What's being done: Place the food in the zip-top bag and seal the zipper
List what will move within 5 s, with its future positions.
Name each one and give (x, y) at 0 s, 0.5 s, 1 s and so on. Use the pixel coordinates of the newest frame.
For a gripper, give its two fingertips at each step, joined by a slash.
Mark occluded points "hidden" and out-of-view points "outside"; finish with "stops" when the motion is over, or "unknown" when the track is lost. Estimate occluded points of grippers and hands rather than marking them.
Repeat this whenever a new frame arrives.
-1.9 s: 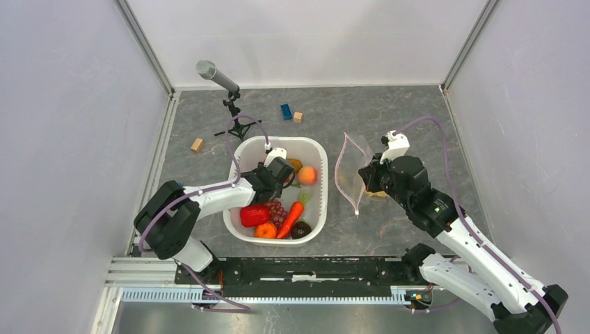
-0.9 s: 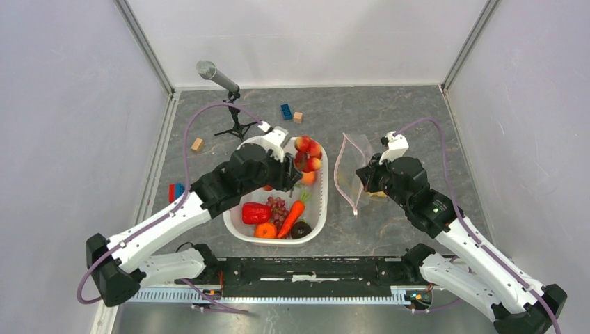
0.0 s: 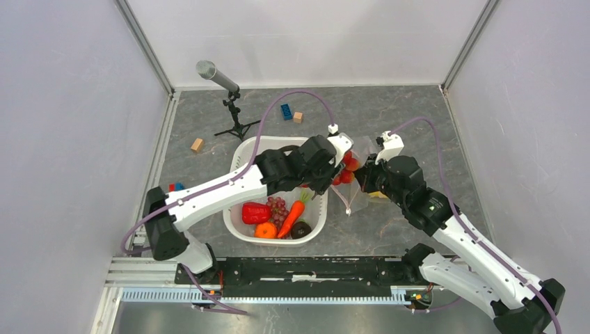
clear zip-top bag: (361, 177) (363, 181) (365, 186) (367, 193) (369, 198) (368, 201) (366, 203) (365, 206) (365, 210) stops
bunch of red-yellow fruits: (346, 170) (347, 174) (348, 178) (349, 179) (349, 178) (340, 182) (335, 178) (337, 177) (341, 176) (344, 178) (346, 178)
yellow fruit: (377, 191) (377, 194) (376, 200) (375, 209) (376, 215) (378, 221) (374, 221) (370, 226) (368, 227) (366, 233) (370, 233)
robot's left gripper: (320, 174)/(329, 183) (317, 176)/(326, 185) (327, 178)/(336, 187) (325, 172)/(335, 180) (334, 172)/(346, 181) (328, 171)/(351, 188) (291, 173)/(314, 184) (312, 170)/(331, 179) (333, 172)/(339, 178) (338, 182)/(342, 187) (334, 178)/(344, 193)
robot's right gripper: (355, 171)/(355, 171) (352, 171)/(352, 171) (349, 173)/(349, 173) (346, 179)/(346, 179) (346, 180)/(346, 180) (347, 181)/(347, 181) (341, 182)/(341, 182) (337, 183)/(337, 183) (341, 181)/(341, 181) (350, 171)/(350, 171) (352, 173)/(352, 173)

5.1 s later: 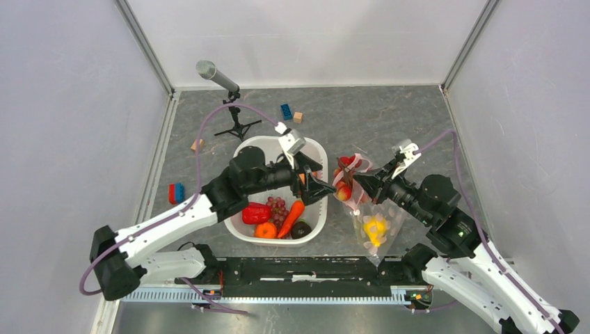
clear zip-top bag: (370, 207) (368, 218) (368, 218) (358, 209) (348, 200) (344, 196) (343, 194) (343, 192) (341, 193) (342, 192) (349, 187)
bunch of red-yellow fruits: (346, 178) (342, 184) (341, 185) (336, 186) (331, 188) (328, 186) (326, 181) (325, 175) (328, 178) (333, 179) (335, 177)
yellow fruit: (374, 230) (370, 243) (369, 242) (362, 232) (356, 222) hidden hidden hidden hidden (338, 224) hidden
robot's left gripper: (323, 168)/(336, 188) (323, 164)/(335, 186) (334, 166)/(342, 180) (339, 172)/(339, 172) (334, 174)/(334, 174) (335, 187)/(335, 188) (334, 188)/(334, 188) (336, 191)/(336, 192) (341, 201)/(341, 201) (341, 210)/(341, 210) (343, 206)/(342, 207)
robot's right gripper: (354, 174)/(354, 174) (353, 180)/(353, 180) (350, 181)/(350, 181) (350, 182)/(350, 182) (352, 176)/(352, 176) (346, 176)/(346, 176) (343, 177)/(343, 177) (342, 178)/(342, 178) stops

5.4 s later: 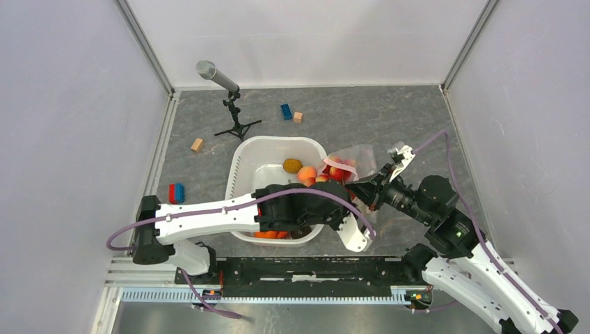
clear zip-top bag: (355, 183) (356, 188) (360, 193) (366, 197) (372, 200) (363, 196) (362, 194) (362, 198) (362, 201) (362, 198) (362, 193)
bunch of red-yellow fruits: (336, 175) (342, 177) (347, 182) (353, 186) (354, 190) (345, 192) (344, 193) (342, 194) (341, 196) (347, 193) (353, 190)
yellow fruit: hidden (368, 209) (372, 214) (375, 219) (387, 225) (378, 215) (379, 212) (378, 216) (376, 220) (378, 216) (381, 212)
robot's left gripper: (348, 195)/(348, 195) (351, 188)/(351, 188) (355, 179)/(355, 179) (360, 175)/(361, 185) (328, 148)/(342, 181) (307, 155)/(325, 173) (329, 169)/(335, 178) (332, 179)/(334, 181) (333, 176)/(338, 182) (335, 177)/(335, 177) (332, 169)/(332, 169)
robot's right gripper: (346, 184)/(346, 184) (345, 180)/(345, 180) (354, 175)/(354, 175) (364, 176)/(364, 176) (369, 174)/(369, 174) (361, 174)/(361, 174) (358, 175)/(358, 175) (354, 174)/(354, 174) (353, 177)/(353, 177) (352, 178)/(352, 178) (368, 167)/(368, 167)

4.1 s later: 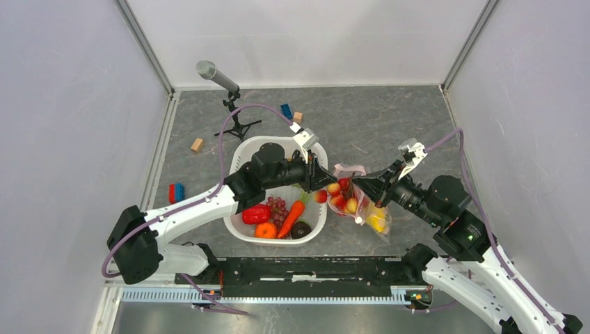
clear zip-top bag: (362, 201) (362, 197) (362, 192) stops
bunch of red-yellow fruits: (341, 196) (348, 193) stops
yellow fruit: (376, 220) (379, 215) (382, 211) (378, 211) (368, 216) (376, 211) (384, 205) stops
red bell pepper: (255, 214) (255, 214) (255, 214) (255, 214) (255, 214) (255, 214) (255, 214) (255, 215) (265, 206) (284, 187) (317, 191)
robot's left gripper: (334, 177)/(336, 179) (334, 177)/(334, 177) (328, 173)/(328, 173) (333, 161)/(333, 161) (318, 155)/(332, 165) (276, 185)/(296, 199) (262, 201)/(278, 220) (258, 206)/(268, 226) (264, 196)/(270, 208) (277, 180)/(283, 193) (307, 169)/(310, 183)
robot's right gripper: (353, 178)/(353, 178) (354, 176)/(354, 176) (369, 167)/(369, 167) (376, 159)/(376, 159) (383, 160)/(383, 160) (375, 166)/(375, 166) (369, 167)/(369, 167) (366, 168)/(366, 168) (367, 167)/(367, 167) (362, 170)/(362, 170) (359, 169)/(359, 169)

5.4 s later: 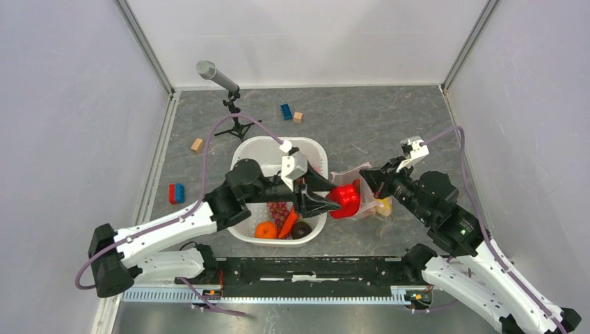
bunch of red-yellow fruits: (353, 193) (354, 201) (356, 207) stops
brown kiwi: hidden (292, 166) (292, 166) (292, 166) (292, 166) (292, 166) (289, 162) (284, 151) (316, 167) (350, 187) (343, 191)
robot's left gripper: (340, 188)/(341, 204) (347, 182)/(353, 196) (337, 169)/(350, 198) (282, 148)/(304, 165) (273, 163)/(294, 167) (277, 160)/(298, 159) (281, 170)/(294, 169) (274, 152)/(288, 151) (309, 163)/(318, 172) (346, 183)/(352, 201) (335, 173)/(350, 196)
robot's right gripper: (361, 170)/(361, 170) (363, 174)/(363, 174) (370, 171)/(370, 171) (376, 170)/(376, 170) (375, 170)/(375, 170) (375, 170)/(375, 170) (374, 170)/(374, 170) (373, 170)/(373, 170) (368, 170)/(368, 170) stops

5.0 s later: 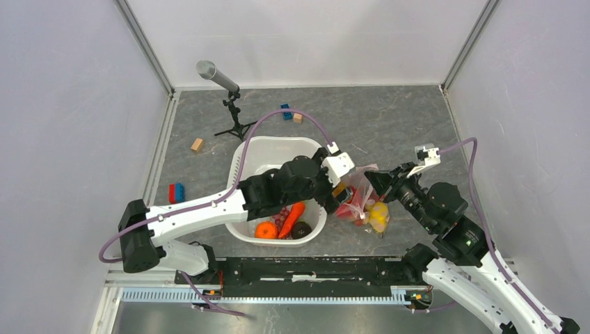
bunch of red-yellow fruits: (355, 208) (355, 208) (355, 208) (355, 208) (355, 208) (355, 208) (355, 209) (357, 213) (361, 218) (362, 210) (360, 206)
yellow fruit: (379, 217) (380, 217) (380, 217) (380, 217) (380, 217) (380, 217) (379, 217) (381, 222) (384, 231) (382, 223) (384, 219)
orange peach: hidden (307, 180) (307, 180) (307, 177) (301, 162) (321, 175) (343, 184) (354, 188) (360, 192) (365, 187) (366, 183)
robot's left gripper: (334, 171)/(350, 196) (302, 158)/(323, 178) (288, 175)/(308, 183) (300, 177)/(315, 182) (294, 167)/(308, 172) (312, 166)/(323, 181) (344, 179)/(352, 199) (342, 167)/(353, 185) (362, 182)/(368, 208) (347, 177)/(354, 208) (282, 179)/(302, 195)
robot's right gripper: (367, 171)/(367, 171) (374, 171)/(374, 171) (373, 171)/(373, 171) (373, 171)/(373, 171) (372, 171)/(372, 171) (370, 170)/(370, 170) (366, 173)/(366, 173) (362, 177)/(362, 177) (373, 173)/(373, 173) (383, 170)/(383, 170) (383, 168)/(383, 168)

